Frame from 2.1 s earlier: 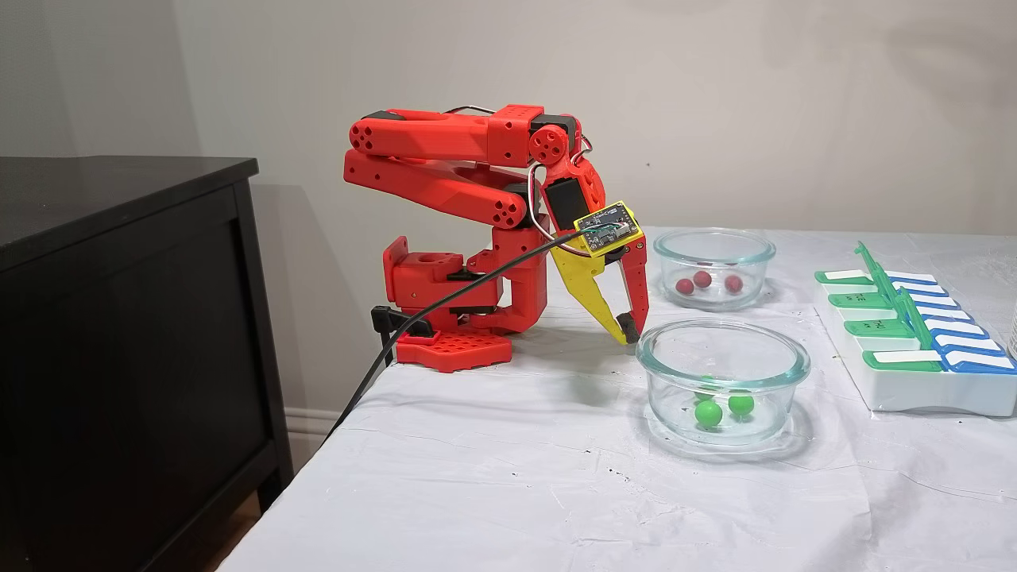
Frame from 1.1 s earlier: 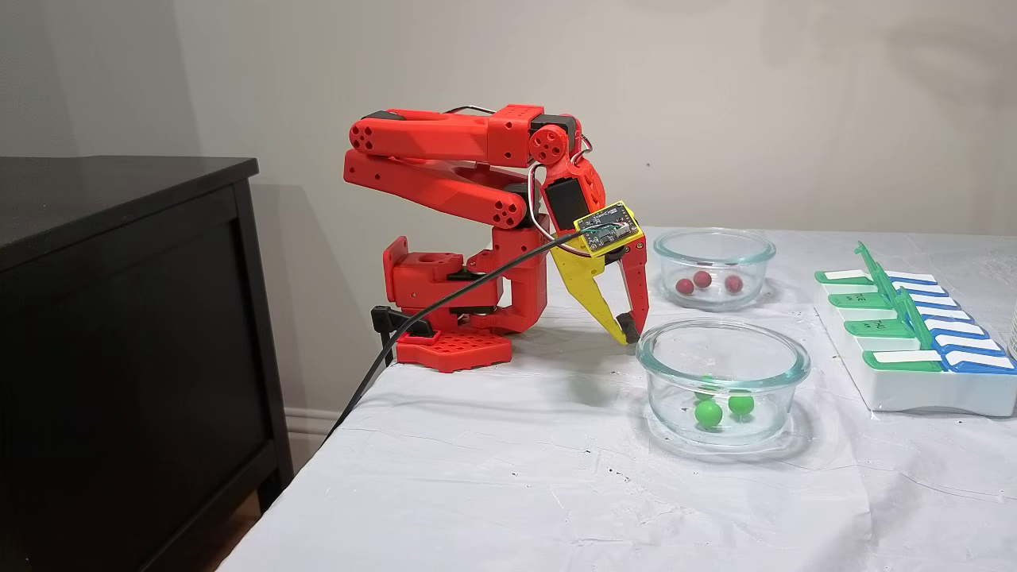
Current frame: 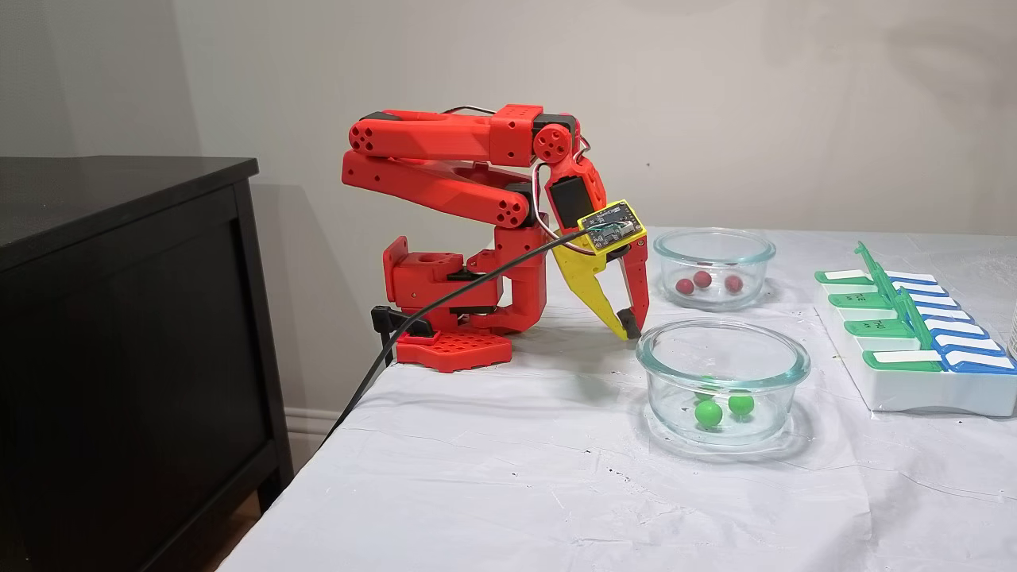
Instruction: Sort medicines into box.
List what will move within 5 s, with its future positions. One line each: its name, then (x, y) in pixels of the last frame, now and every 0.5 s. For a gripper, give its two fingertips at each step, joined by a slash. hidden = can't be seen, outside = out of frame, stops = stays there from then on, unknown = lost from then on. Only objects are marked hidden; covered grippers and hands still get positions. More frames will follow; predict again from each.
yellow and red gripper: (626, 338)/(636, 337) (626, 331)/(637, 326) (663, 229)/(672, 222) (675, 220)/(685, 215) (688, 212)/(697, 207) (692, 218)/(704, 213) (690, 235)/(707, 228) (689, 252)/(711, 243) (689, 263)/(713, 252) (689, 271)/(714, 258) (689, 276)/(714, 263)

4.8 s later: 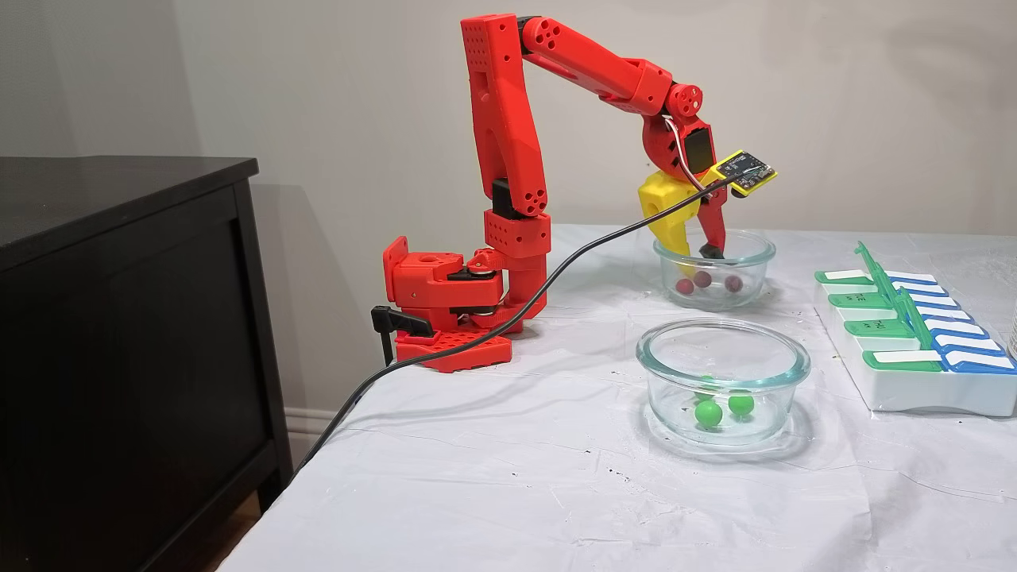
red ball pill: (702, 278) (702, 278) (701, 278) (701, 278) (701, 278) (701, 278) (701, 278) (702, 273) (710, 245) (744, 228) (817, 227)
yellow and red gripper: (690, 275)/(715, 261) (688, 276)/(713, 266) (686, 278)/(712, 272) (685, 280)/(710, 278) (683, 280)/(709, 280) (684, 280)/(707, 281) (684, 281)/(706, 282) (687, 277)/(708, 277) (699, 254)/(718, 250) (735, 240)/(755, 232) (808, 241)/(830, 229)

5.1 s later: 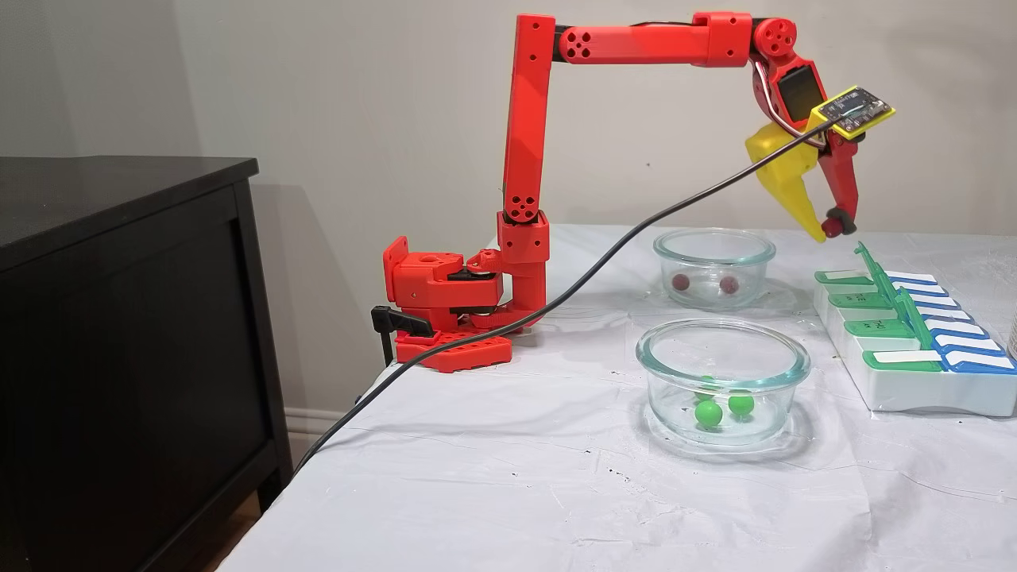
red ball pill: (831, 227) (822, 253) (841, 262) (844, 276) hidden hidden hidden hidden hidden hidden hidden
yellow and red gripper: (823, 241)/(845, 229) (812, 267)/(834, 254) (833, 278)/(853, 262) (821, 287)/(843, 274) (783, 286)/(799, 281) (735, 273)/(754, 270) (687, 260)/(710, 258) (677, 262)/(703, 261) (676, 269)/(706, 267) stops

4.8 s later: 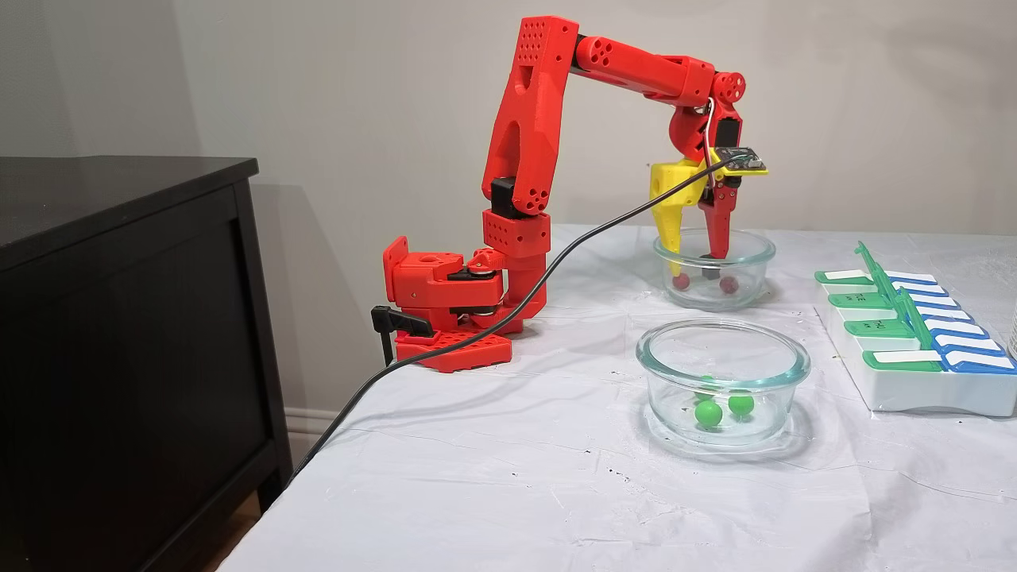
red ball pill: (728, 284) (728, 283) (723, 280) (724, 280) (700, 278) (680, 276) (683, 274) (705, 254) (745, 214) (808, 208) (818, 259)
yellow and red gripper: (675, 276)/(710, 276) (672, 272)/(707, 270) (671, 281)/(705, 281) (671, 281)/(703, 281) (670, 282)/(699, 282) (668, 283)/(693, 283) (671, 281)/(693, 279) (693, 262)/(715, 258) (736, 225)/(755, 221) (800, 220)/(820, 213) (807, 273)/(829, 265)

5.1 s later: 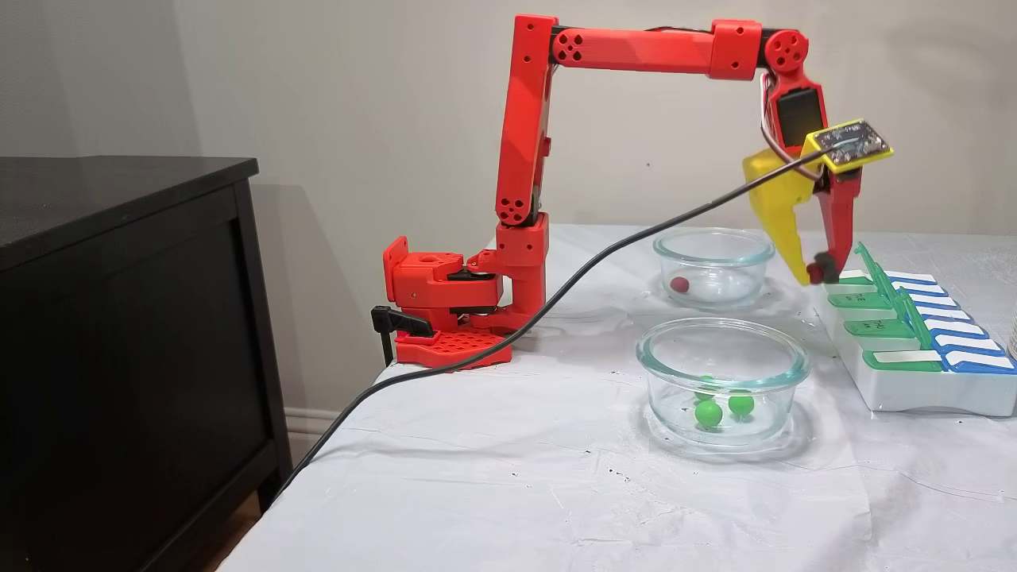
red ball pill: (817, 272) (833, 273) (839, 276) (842, 288) (847, 304) hidden hidden hidden hidden hidden hidden
yellow and red gripper: (806, 286)/(828, 278) (824, 287)/(845, 278) (832, 290)/(852, 280) (835, 303)/(855, 293) (840, 318)/(866, 307) (842, 319)/(881, 304) (812, 312)/(843, 303) (758, 256)/(771, 252) (719, 244)/(731, 239) (686, 258)/(706, 255) (683, 276)/(706, 269)

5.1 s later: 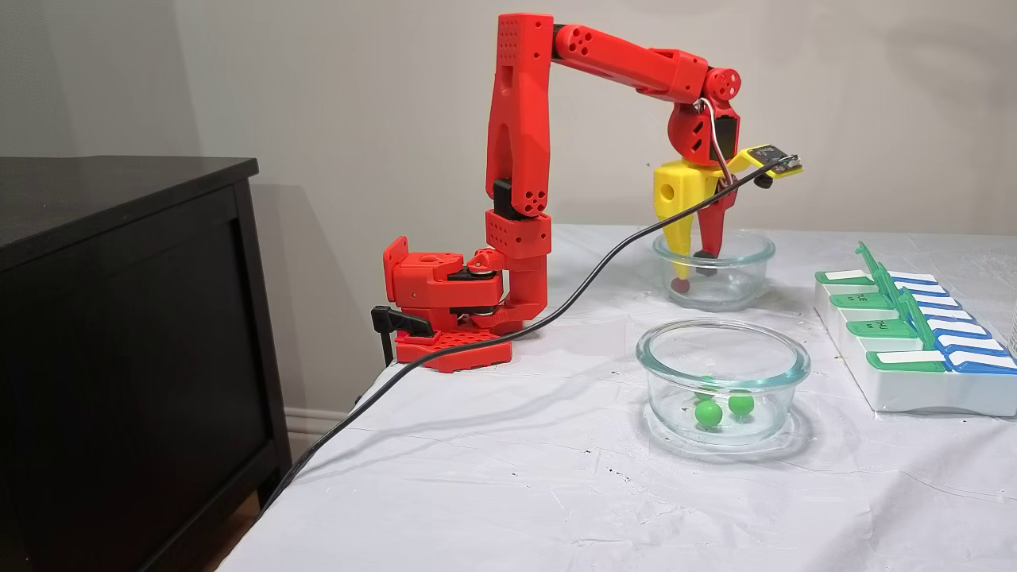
red ball pill: (680, 284) (680, 284) (680, 283) (680, 282) (697, 260) (738, 220) (773, 229) (808, 238) (840, 295) (870, 310) (879, 309)
yellow and red gripper: (683, 280)/(707, 272) (675, 280)/(696, 272) (675, 284)/(693, 277) (674, 288)/(690, 281) (690, 270)/(706, 263) (730, 229)/(749, 221) (764, 240)/(786, 227) (797, 251)/(822, 234) (829, 308)/(854, 293) (859, 324)/(884, 307) (869, 322)/(894, 306)

